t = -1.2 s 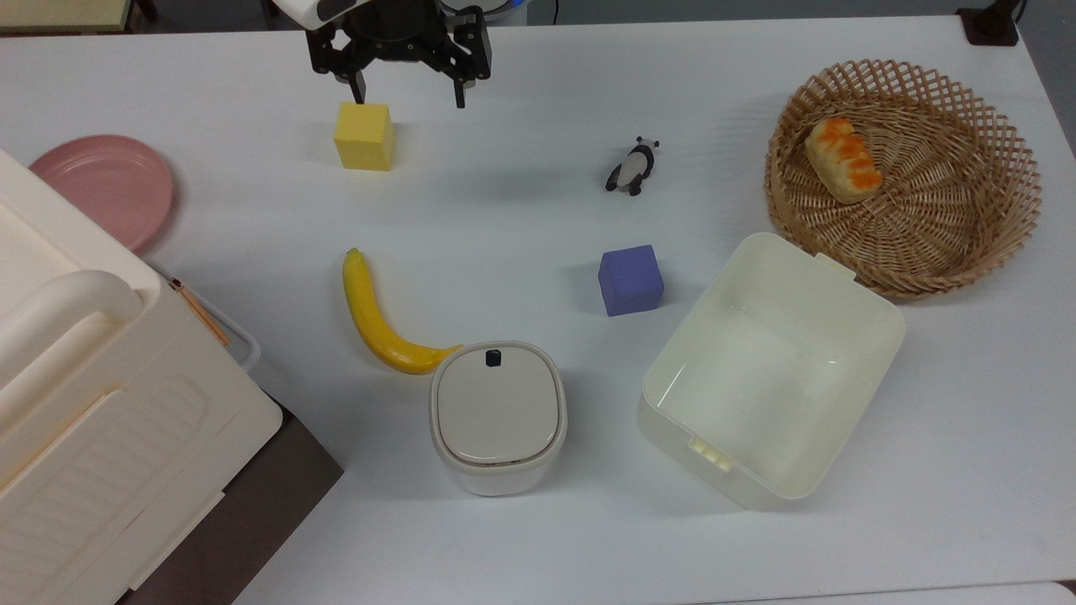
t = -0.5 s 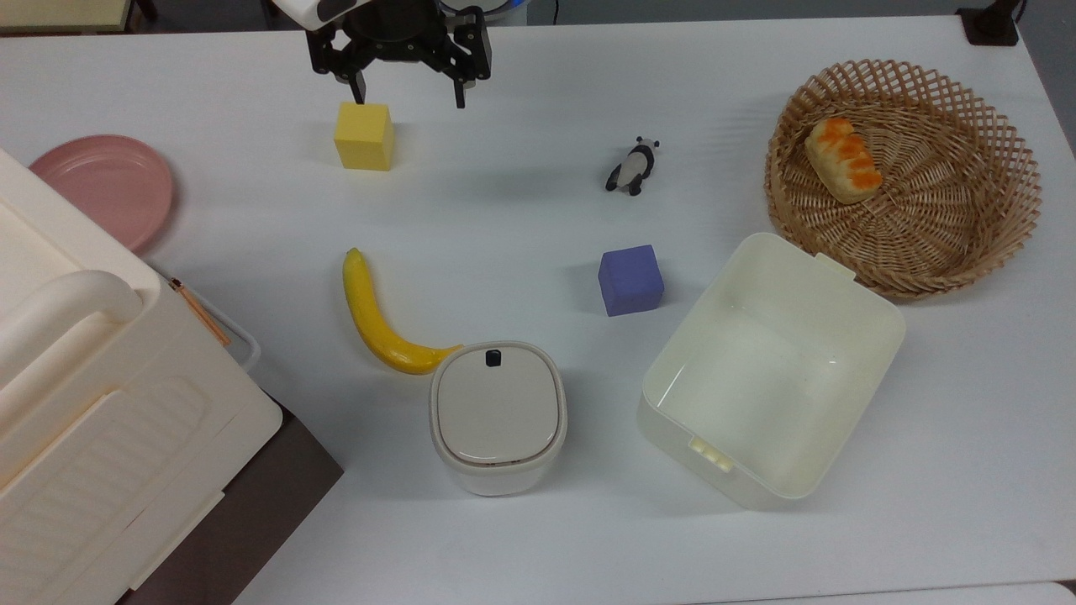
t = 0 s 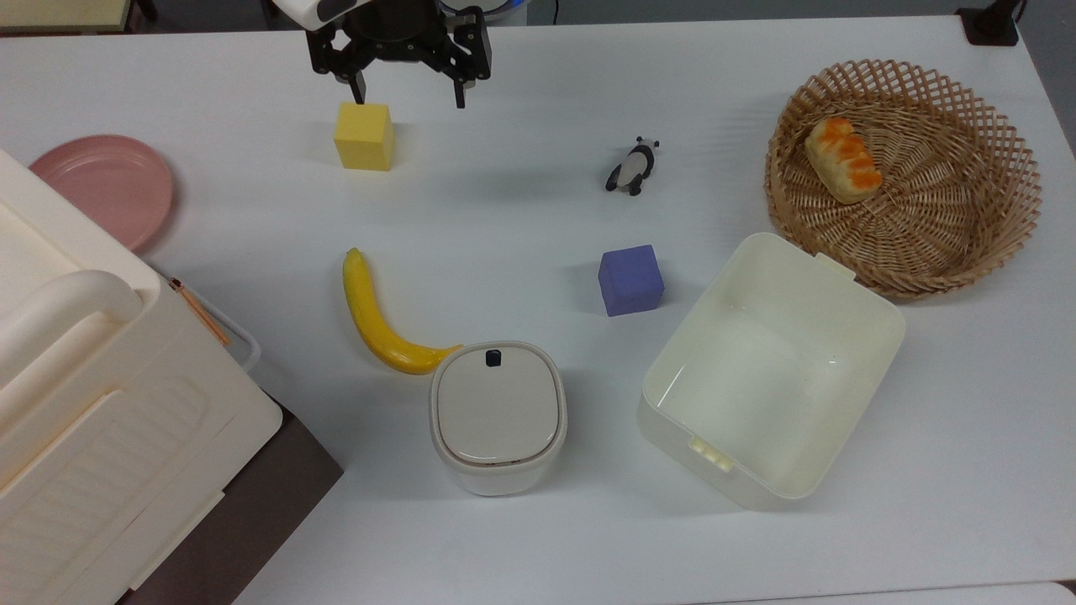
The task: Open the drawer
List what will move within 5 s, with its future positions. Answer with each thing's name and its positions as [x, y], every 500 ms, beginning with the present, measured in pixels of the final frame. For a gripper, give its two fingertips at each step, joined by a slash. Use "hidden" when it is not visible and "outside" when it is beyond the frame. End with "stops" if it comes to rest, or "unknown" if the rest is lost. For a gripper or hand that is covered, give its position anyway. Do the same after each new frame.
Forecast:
gripper: [366, 98]/[457, 102] [366, 98]/[457, 102] [372, 100]/[463, 102] [373, 100]/[464, 103] [373, 100]/[463, 103] [373, 100]/[464, 103] [373, 99]/[464, 101] [342, 99]/[432, 85] [304, 88]/[380, 45] [272, 113]/[346, 68] [210, 208]/[285, 173]

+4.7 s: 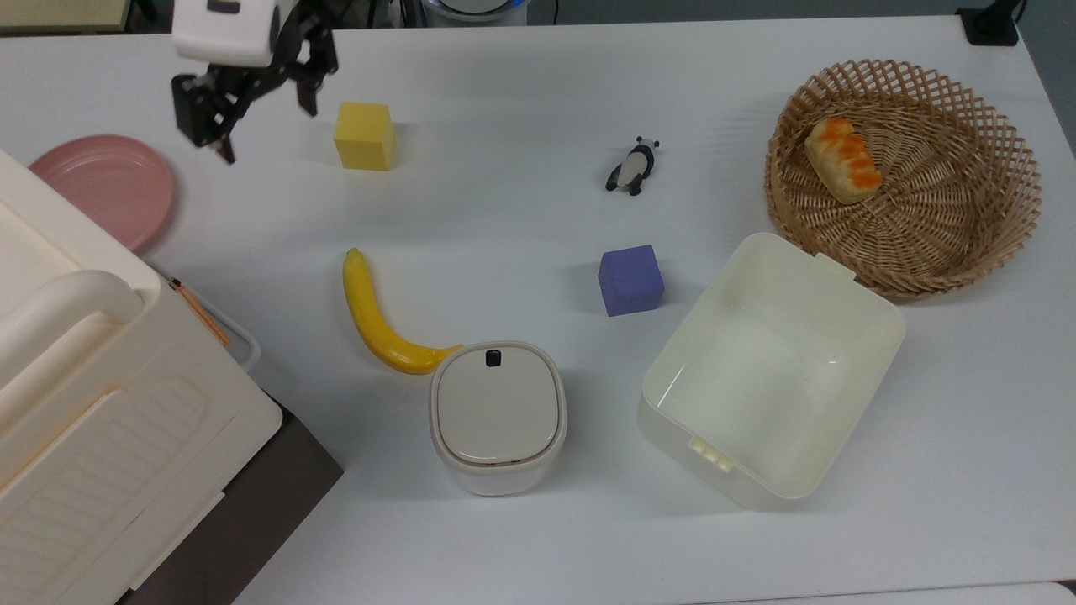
wooden drawer with white handle: [133, 385] [133, 385] [133, 385] [133, 385] [134, 383] [140, 377] [177, 337] [215, 286] [233, 271] stops
gripper: [232, 156]/[308, 116] [205, 246]/[280, 215] [189, 297]/[261, 275] [204, 318]/[250, 304] [207, 319]/[231, 312] [215, 314]/[229, 310] [254, 280]/[266, 276] [299, 223]/[309, 219] [353, 155]/[355, 154] [395, 137]/[416, 128] [402, 79]/[489, 77]

